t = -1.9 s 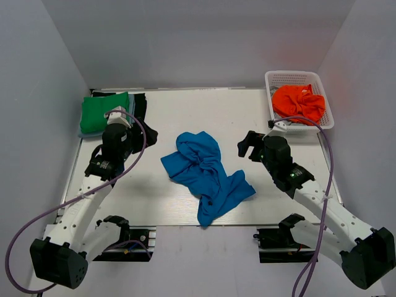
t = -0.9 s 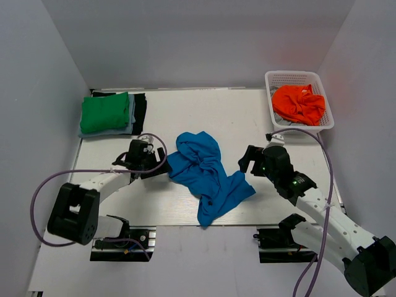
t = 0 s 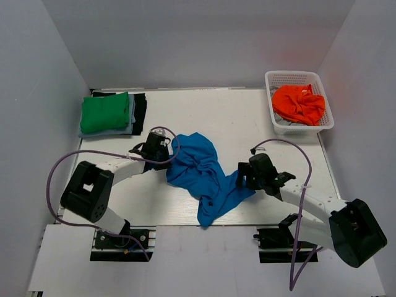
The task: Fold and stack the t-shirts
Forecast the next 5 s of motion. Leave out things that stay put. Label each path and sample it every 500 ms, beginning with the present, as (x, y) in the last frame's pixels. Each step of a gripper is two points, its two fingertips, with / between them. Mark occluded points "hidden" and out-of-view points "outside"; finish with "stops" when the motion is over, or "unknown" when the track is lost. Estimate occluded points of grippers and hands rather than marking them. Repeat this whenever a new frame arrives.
blue t-shirt: (205, 177) (203, 177) (198, 143) (213, 134) (208, 132) (203, 131) (211, 80) (203, 118) (200, 134) (202, 140) (203, 148)
robot's left gripper: (170, 165)/(170, 165) (167, 162)/(167, 162) (158, 112)/(158, 112) (125, 90)/(125, 90) (106, 72)/(106, 72) (139, 56)/(139, 56) (128, 27)/(128, 27) (139, 128)/(139, 128) (146, 165)/(146, 165) (141, 145)/(141, 145) (125, 183)/(140, 169)
robot's right gripper: (237, 182)/(254, 183) (242, 190)/(242, 190) (260, 131)/(260, 131) (312, 107)/(312, 107) (336, 92)/(336, 92) (288, 67)/(288, 67) (303, 18)/(303, 18) (271, 126)/(271, 126) (267, 157)/(267, 157) (280, 136)/(280, 136) (278, 159)/(297, 171)

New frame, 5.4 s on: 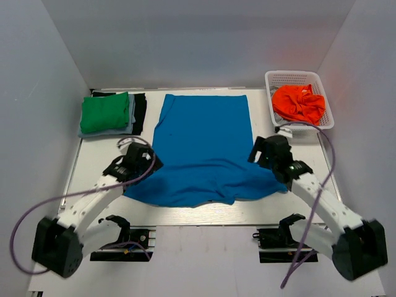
blue t-shirt: (205, 155) (205, 155) (207, 158) (207, 165) (208, 165) (209, 165) (209, 165) (207, 164) (205, 166) (205, 166) (203, 161)
robot's left gripper: (145, 175)/(161, 164) (160, 170)/(177, 161) (157, 147)/(174, 139) (181, 122)/(197, 118) (162, 148)/(180, 143) (148, 182)/(165, 172) (156, 181)/(156, 181) (153, 168)/(153, 168) (127, 186)/(138, 177) (138, 163)/(155, 152) (153, 142)/(169, 136)
robot's right gripper: (251, 154)/(270, 160) (225, 144)/(241, 147) (220, 184)/(236, 185) (200, 209)/(214, 200) (225, 164)/(244, 165) (235, 170)/(254, 174) (240, 171)/(258, 177) (244, 169)/(261, 175) (244, 168)/(261, 175) (241, 160)/(259, 165) (234, 139)/(251, 144)

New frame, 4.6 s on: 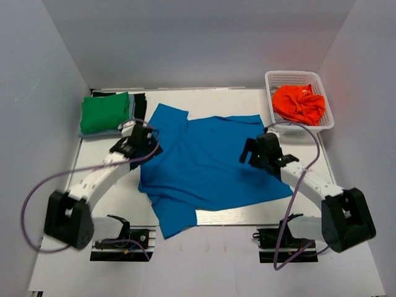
blue t-shirt: (205, 166) (203, 161) (201, 150) (200, 145) (200, 145) (201, 144) (203, 142) (207, 139) (210, 137) stops
robot's left gripper: (140, 161)/(157, 151) (153, 141)/(170, 135) (159, 111)/(175, 107) (154, 120)/(171, 116) (123, 176)/(138, 162) (118, 177)/(131, 162) (127, 163)/(139, 151) (140, 159)/(151, 151) (151, 155)/(151, 155) (153, 149)/(153, 149) (145, 149)/(146, 148)
robot's right gripper: (241, 158)/(258, 163) (234, 139)/(251, 144) (235, 130)/(251, 135) (225, 132)/(243, 131) (163, 185)/(174, 169) (148, 205)/(154, 190) (162, 191)/(162, 191) (165, 164)/(165, 164) (165, 155)/(165, 155) (173, 151)/(173, 151) (176, 148)/(176, 148)

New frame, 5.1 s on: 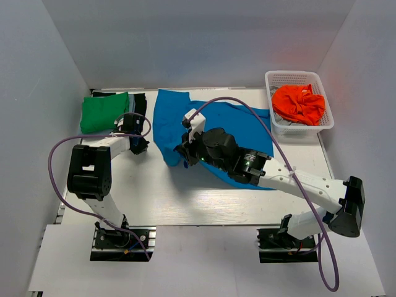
blue t-shirt: (212, 137) (211, 140) (209, 142) (208, 143) (207, 145) (207, 149) (207, 150) (207, 150) (202, 152) stops
robot's left gripper: (145, 149)/(145, 149) (146, 150)/(150, 146) (155, 132)/(160, 129) (161, 131)/(164, 129) (147, 117)/(150, 115) (145, 121)/(155, 117) (150, 137)/(166, 130) (163, 155)/(178, 147) (145, 151)/(162, 144) (142, 150)/(160, 143) (151, 178)/(167, 169)
robot's right gripper: (176, 147)/(176, 147) (175, 154)/(175, 154) (180, 161)/(180, 161) (183, 162)/(183, 162) (174, 181)/(174, 181) (182, 215)/(189, 197) (201, 174)/(219, 165) (224, 174)/(243, 173) (231, 177)/(249, 178) (229, 173)/(247, 172) (229, 174)/(247, 174)

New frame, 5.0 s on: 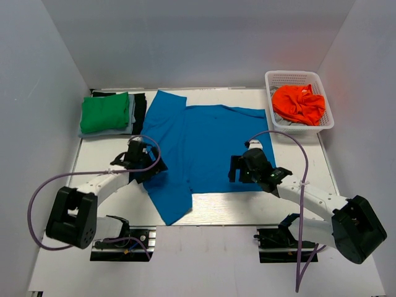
robot's left gripper: (151, 177)/(167, 169) (143, 177)/(160, 166) (152, 137)/(168, 130) (155, 128)/(172, 123) (154, 119)/(171, 115) (151, 181)/(168, 174) (151, 211)/(166, 201) (159, 217)/(169, 212) (159, 210)/(159, 210) (158, 204)/(158, 204) (156, 213)/(156, 213)
robot's right gripper: (229, 174)/(247, 174) (232, 170)/(250, 171) (236, 138)/(254, 142) (237, 136)/(254, 140) (235, 129)/(252, 132) (250, 148)/(268, 154) (254, 153)/(271, 161) (258, 156)/(275, 164) (263, 159)/(280, 168) (266, 170)/(282, 180) (270, 177)/(279, 183)

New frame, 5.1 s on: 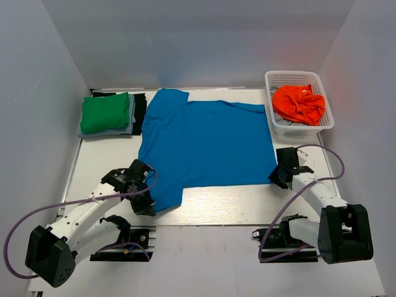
blue t-shirt: (200, 146) (202, 143) (203, 139) (204, 131) (203, 128) (203, 127) (203, 127) (202, 129) (199, 138) (194, 151) (191, 157)
robot's left gripper: (155, 214)/(155, 214) (163, 187)/(163, 187) (163, 152)/(163, 152) (160, 134)/(160, 134) (156, 120)/(156, 120) (145, 120)/(162, 113) (148, 152)/(165, 144) (143, 157)/(160, 149) (137, 168)/(153, 158) (138, 195)/(154, 182) (149, 179)/(164, 170)
robot's right gripper: (272, 179)/(277, 182) (270, 176)/(270, 176) (268, 157)/(268, 157) (268, 135)/(268, 135) (268, 128)/(268, 128) (258, 122)/(269, 126) (244, 137)/(260, 142) (247, 140)/(263, 147) (251, 146)/(268, 153) (258, 171)/(275, 180) (254, 162)/(270, 169)

